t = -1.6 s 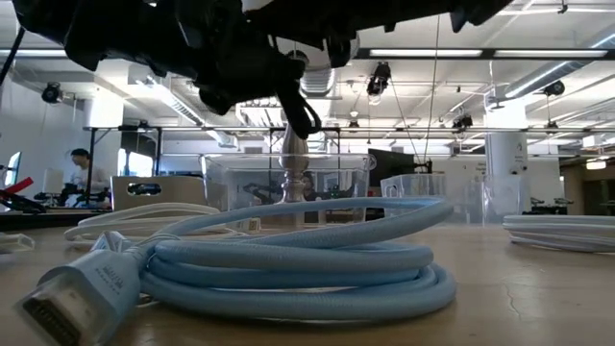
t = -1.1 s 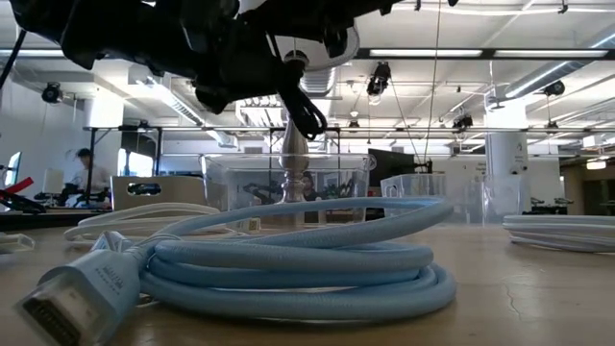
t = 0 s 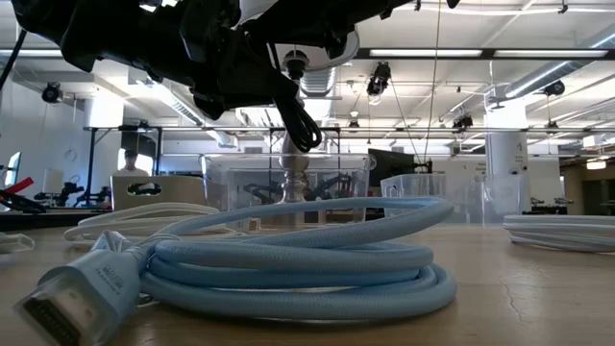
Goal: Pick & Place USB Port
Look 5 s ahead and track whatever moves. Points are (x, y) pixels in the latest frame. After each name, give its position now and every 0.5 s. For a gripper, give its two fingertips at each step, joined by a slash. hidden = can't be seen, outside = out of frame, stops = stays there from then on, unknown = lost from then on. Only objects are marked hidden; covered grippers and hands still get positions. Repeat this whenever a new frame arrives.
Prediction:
black coiled cable: (293, 115) (270, 105) (246, 94) (203, 111) (169, 163) (164, 187) (153, 194) (152, 194) (152, 194) (152, 194) hidden
robot's left gripper: (290, 98)/(293, 93) (288, 102)/(291, 97) (261, 81)/(265, 77) (188, 105)/(194, 103) (172, 149)/(178, 149) (170, 182)/(177, 183) (170, 185)/(182, 189) (191, 143)/(204, 142) (196, 118)/(202, 107) (182, 104)/(177, 84) (177, 196)/(170, 191)
robot's right gripper: (253, 33)/(255, 36) (254, 28)/(261, 38) (317, 13)/(319, 29) (347, 24)/(348, 38) (347, 32)/(347, 44) (347, 33)/(348, 45) (351, 45)/(352, 54) (362, 70)/(362, 77) stops

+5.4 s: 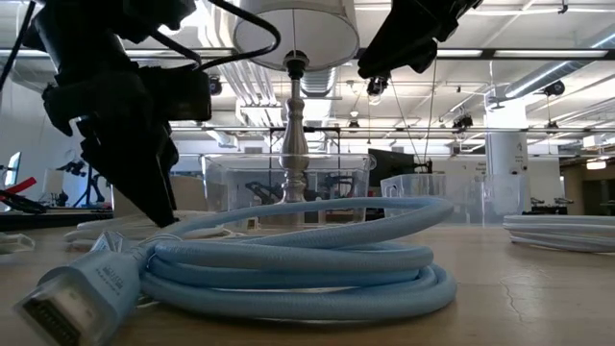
white coiled cable: (157, 229) (157, 229) (158, 228) (180, 204) (253, 81) (307, 52) (313, 100) (307, 133) (303, 166) (309, 176) (316, 180)
clear plastic bin: (287, 191) (287, 191) (287, 191) (325, 192) (332, 192) (332, 192) (332, 192) (331, 192) (330, 192) (328, 190) (326, 187)
robot's left gripper: (172, 223)/(168, 222) (179, 229)/(177, 229) (184, 236)/(183, 236) (188, 204)/(187, 203) (231, 13)/(229, 8) (301, 24)/(300, 21) (309, 85)/(309, 83) (300, 122)/(300, 119) (302, 132)/(303, 124) (313, 114)/(313, 104) (323, 87)/(321, 75)
robot's right gripper: (361, 68)/(361, 75) (361, 70)/(361, 75) (362, 70)/(362, 76) (362, 71)/(362, 76) (368, 77)/(368, 83) (385, 79)/(383, 86) (435, 80)/(432, 85) (442, 87)/(438, 91) (443, 89)/(439, 94) (448, 95)/(443, 100) (482, 129)/(481, 135)

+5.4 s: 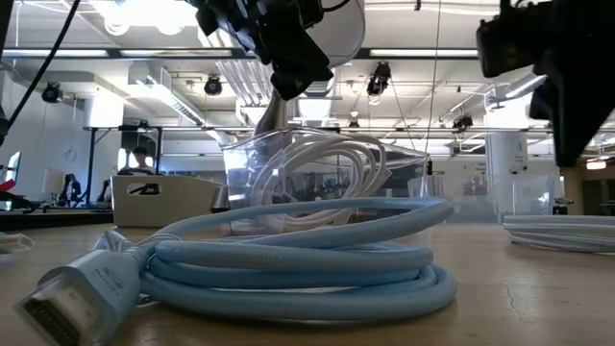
white coiled cable: (321, 183) (321, 183) (321, 183) (321, 183) (314, 183) (307, 183) (304, 184) (301, 188) (299, 191) (290, 190) (281, 190)
clear plastic bin: (324, 185) (324, 185) (324, 185) (324, 185) (318, 184) (312, 183) (310, 182) (310, 182) (309, 182) (297, 180) (286, 178)
silver table lamp with white shade: (281, 108) (282, 108) (283, 107) (283, 107) (282, 106) (281, 105) (280, 105) (278, 104) (277, 104) (275, 102) (270, 100)
robot's left gripper: (326, 80)/(322, 68) (313, 108)/(311, 100) (292, 136)/(289, 129) (272, 160)/(269, 154) (269, 160)/(266, 155) (264, 168)/(261, 163) (266, 166)/(263, 160) (267, 165)/(264, 160) (266, 165)/(263, 160) (260, 161)/(255, 154) (254, 152)/(248, 145)
robot's right gripper: (567, 156)/(562, 166) (546, 155)/(537, 163) (530, 144)/(517, 153) (429, 122)/(425, 127) (393, 91)/(397, 92) (422, 53)/(427, 51) (399, 3)/(402, 4) (373, 6)/(375, 7) (360, 7)/(362, 7) stops

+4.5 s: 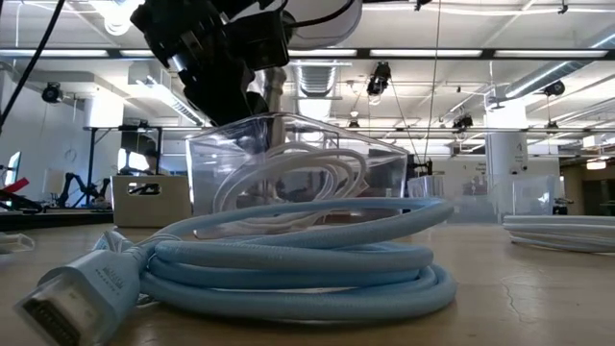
white coiled cable: (290, 190) (281, 190) (273, 190) (269, 189) (269, 189) (269, 189) (273, 189) (294, 188) (308, 188) stops
clear plastic bin: (297, 180) (286, 178) (279, 177) (275, 176) (275, 176) (275, 176) (277, 176) (290, 176) (300, 176) stops
silver table lamp with white shade: (275, 102) (270, 100) (264, 98) (260, 97) (260, 97) (260, 97) (260, 97) (260, 97) (262, 99) (265, 102) (267, 104)
light blue coiled cable: (261, 265) (260, 266) (264, 271) (266, 274) (266, 274) (266, 274) (269, 275) (283, 278) (288, 279) stops
robot's left gripper: (260, 161)/(255, 154) (254, 152)/(248, 145) (247, 133)/(240, 125) (233, 100)/(227, 95) (195, 99)/(198, 98) (154, 118)/(158, 116) (169, 172)/(172, 169) (209, 212)/(211, 211) (232, 231)/(234, 231) (233, 226)/(234, 227) (233, 223)/(234, 223)
robot's right gripper: (359, 1)/(360, 1) (359, 3)/(360, 3) (358, 15)/(359, 16) (364, 41)/(365, 42) (365, 63)/(365, 64) (370, 70)/(371, 72) stops

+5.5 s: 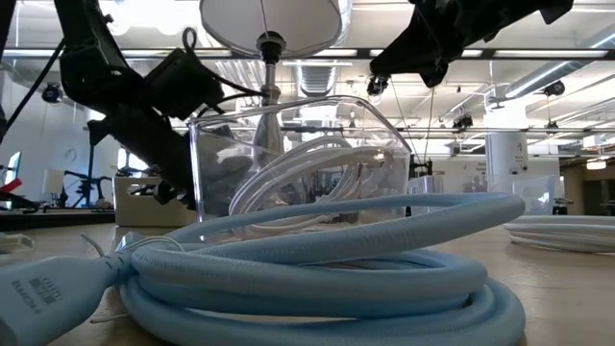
white coiled cable: (567, 234) (567, 234) (567, 234) (567, 234) (567, 233) (569, 233) (553, 213) (504, 99) (416, 46) (342, 76) (315, 120)
robot's left gripper: (239, 217)/(241, 217) (254, 161)/(255, 161) (249, 126)/(250, 125) (246, 130)/(247, 130) (244, 134)/(244, 134) (243, 136)/(243, 135) (242, 138)/(242, 137) (242, 137)/(242, 137) (243, 134)/(244, 133) (242, 134)/(243, 134) (240, 138)/(241, 137)
robot's right gripper: (371, 69)/(371, 71) (383, 83)/(383, 85) (381, 68)/(379, 74) (429, 81)/(419, 100) (591, 197)/(570, 207) (604, 267)/(582, 263) (576, 255)/(571, 254) (564, 9)/(555, 17) outside (378, 52)/(371, 55) (364, 108)/(350, 113)

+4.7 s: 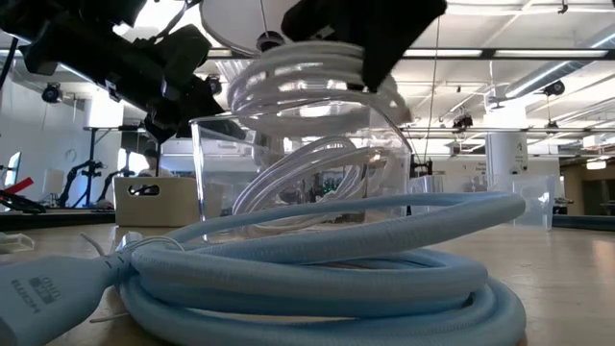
white coiled cable: (318, 88) (310, 141) (306, 166) stops
light blue coiled cable: hidden hidden hidden hidden hidden hidden hidden hidden (605, 238) (598, 196) (591, 154)
robot's left gripper: (241, 137)/(242, 136) (239, 140)/(239, 140) (229, 151)/(230, 150) stops
robot's right gripper: (367, 84)/(361, 87) (335, 95)/(318, 100) (354, 78)/(341, 85) (444, 89)/(432, 96) (539, 94)/(525, 100) outside outside outside outside outside (608, 141)/(607, 141)

